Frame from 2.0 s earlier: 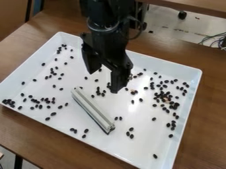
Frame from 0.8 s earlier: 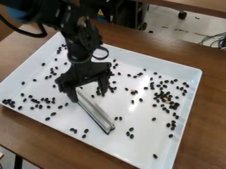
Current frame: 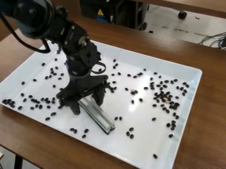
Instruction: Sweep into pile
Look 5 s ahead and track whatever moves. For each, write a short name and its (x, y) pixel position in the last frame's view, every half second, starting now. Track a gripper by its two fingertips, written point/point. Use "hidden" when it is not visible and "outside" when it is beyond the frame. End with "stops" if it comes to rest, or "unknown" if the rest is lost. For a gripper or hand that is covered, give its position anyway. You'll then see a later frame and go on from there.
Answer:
silver aluminium sweeper bar: (93, 110) (87, 113) (111, 113) (141, 113) (172, 113) (171, 111) (138, 103) (87, 89) (36, 72) (68, 63) (113, 79)
black beans: (108, 93) (108, 93) (108, 93) (108, 93) (108, 93) (108, 93) (101, 91) (86, 88) (71, 85) stops
black robot gripper: (77, 114)/(100, 105) (77, 115)/(93, 109) (102, 114)/(118, 112) (134, 112)/(150, 114) (165, 111)/(182, 116) (164, 110)/(180, 115) (132, 98)/(147, 105) (80, 84)/(94, 91) (29, 68)/(43, 76) (62, 56)/(76, 63) (109, 71)/(122, 80)

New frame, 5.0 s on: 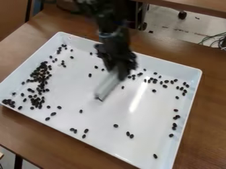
silver aluminium sweeper bar: (113, 79) (152, 92) (171, 99) (160, 98) (117, 84) (83, 71) (53, 67) (64, 79) (103, 97) (142, 117) (160, 134)
black beans: (72, 86) (72, 86) (72, 86) (71, 86) (67, 84) (65, 83) (62, 83) stops
black robot gripper: (109, 71)/(122, 80) (146, 85)/(160, 94) (164, 93)/(178, 101) (154, 92)/(168, 101) (110, 79)/(124, 86) (77, 67)/(90, 73) (46, 63)/(60, 69) (56, 75)/(71, 81) (96, 93)/(111, 99) (135, 112)/(152, 119) (151, 128)/(169, 135)

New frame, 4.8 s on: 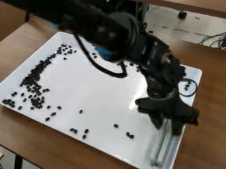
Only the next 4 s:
silver aluminium sweeper bar: (167, 134) (150, 133) (124, 126) (85, 110) (47, 95) (44, 88) (49, 83) (55, 85) (61, 86)
black beans: (61, 83) (61, 83) (60, 83) (58, 82) (56, 81) stops
black robot gripper: (158, 129)/(176, 136) (141, 127)/(159, 135) (116, 120)/(132, 128) (76, 105)/(92, 112) (36, 89)/(52, 96) (36, 82)/(52, 88) (42, 76)/(61, 83) (50, 68)/(73, 76) (58, 61)/(81, 70)

